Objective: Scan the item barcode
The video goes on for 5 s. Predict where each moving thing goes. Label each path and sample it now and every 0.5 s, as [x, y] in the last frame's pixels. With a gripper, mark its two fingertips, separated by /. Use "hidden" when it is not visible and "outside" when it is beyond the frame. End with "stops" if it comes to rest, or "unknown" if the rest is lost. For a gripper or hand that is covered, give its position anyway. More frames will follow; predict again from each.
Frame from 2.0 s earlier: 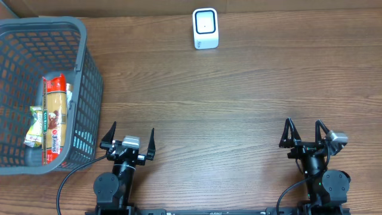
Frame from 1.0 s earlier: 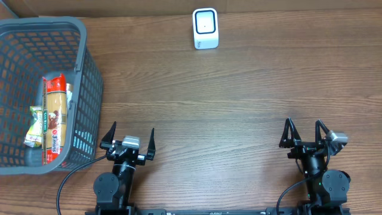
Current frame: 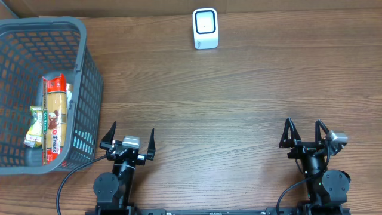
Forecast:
robot's left gripper: [117, 123]/[150, 129] [117, 123]/[150, 129] [117, 123]/[150, 129] [116, 121]/[149, 126] [109, 107]/[144, 112] [95, 67]/[135, 74] [92, 56]/[131, 61] [6, 88]/[42, 64] [14, 111]/[39, 88] [50, 121]/[70, 104] [50, 131]/[68, 118]
robot's right gripper: [289, 119]/[317, 121] [289, 119]/[317, 121] [289, 119]/[317, 121] [288, 119]/[317, 121] [296, 114]/[327, 113] [307, 95]/[345, 96] [291, 73]/[327, 74] [277, 80]/[309, 82] stops

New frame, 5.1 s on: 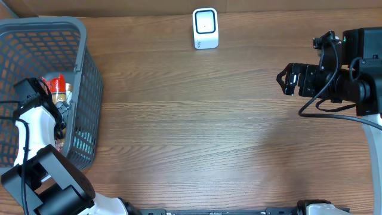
spaghetti pack with orange ends: [56, 119] [59, 119] [58, 119] [58, 119] [58, 120] [54, 117] [38, 101] [42, 93] [82, 116] stops
teal packet: [80, 137] [80, 136] [81, 131] [81, 131] [81, 131] [81, 129] [82, 121] [82, 119] hidden hidden hidden
robot's left gripper: [50, 132]/[69, 118] [58, 125]/[59, 124] [18, 92]/[18, 92] [30, 109]/[43, 100] [58, 130]/[70, 121] [62, 131]/[63, 131] [35, 102]/[35, 102] [35, 71]/[35, 71] [106, 40]/[106, 40] [43, 57]/[76, 42] [4, 99]/[25, 77]

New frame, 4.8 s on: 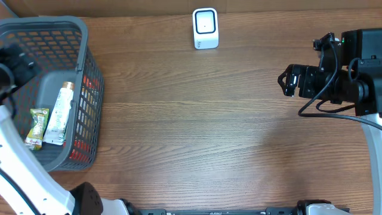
spaghetti pack with orange ends: [82, 118] [82, 118] [82, 118] [82, 118] [79, 118] [62, 117] [73, 118] [84, 119] stops
white tube with gold cap: [60, 113] [60, 113] [60, 113] [62, 111] [60, 110] [50, 112] [53, 111] [57, 109] stops
robot's left gripper: outside/[26, 64] [31, 112]/[51, 93] [57, 125]/[78, 108] [68, 127]/[86, 113] [78, 115]/[79, 113] [54, 115]/[55, 114] [51, 122]/[57, 116] [58, 132]/[66, 124] [56, 139]/[70, 127] [54, 147]/[70, 132] [61, 142]/[61, 141]

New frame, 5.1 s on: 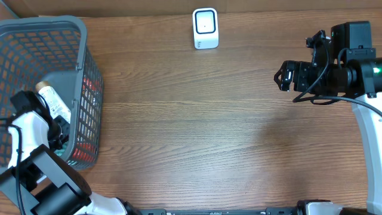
spaghetti pack with orange ends: [84, 119] hidden hidden hidden hidden [85, 113] stops
teal packet: [60, 139] [84, 113] [112, 84] [139, 56] [181, 85] [223, 115] stops
robot's left gripper: [64, 141]/[64, 140] [32, 93]/[33, 93] [42, 64]/[42, 64] [144, 53]/[144, 53] [211, 102]/[211, 102] [199, 75]/[214, 69] [48, 58]/[66, 40] [32, 101]/[46, 87] [65, 120]/[81, 107] [77, 117]/[94, 106] [91, 111]/[93, 110]

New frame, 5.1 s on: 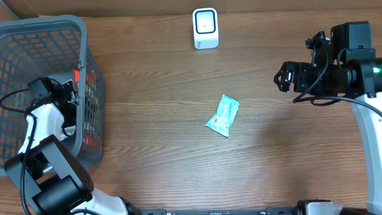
spaghetti pack with orange ends: [85, 110] [68, 102] [60, 68] [159, 81] [201, 118] stops
teal packet: [223, 115] [223, 115] [223, 115] [224, 115] [228, 113] [233, 113] stops
robot's left gripper: [91, 111]/[93, 110] [67, 96]/[68, 95] [61, 60]/[64, 59] [167, 81]/[169, 81] [194, 110]/[205, 108] [147, 58]/[162, 54] [44, 86]/[58, 73] [47, 118]/[67, 100] [56, 121]/[74, 106] [65, 125]/[75, 118] [71, 123]/[71, 123]

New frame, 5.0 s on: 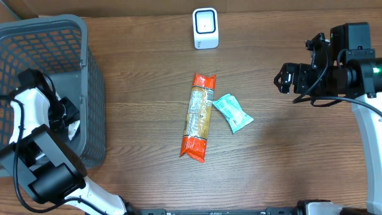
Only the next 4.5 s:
spaghetti pack with orange ends: [199, 118] [199, 118] [199, 118] [199, 118] [200, 118] [211, 117] stops
white tube with gold cap: [60, 109] [43, 78] [84, 77] [164, 99] [184, 105] [193, 109] stops
robot's left gripper: [71, 123]/[71, 123] [44, 93]/[45, 93] [108, 68]/[108, 68] [165, 113]/[165, 113] [185, 117]/[188, 117] [195, 114]/[200, 115] [103, 65]/[117, 62] [29, 108]/[41, 98] [39, 116]/[54, 105] [39, 125]/[56, 119]

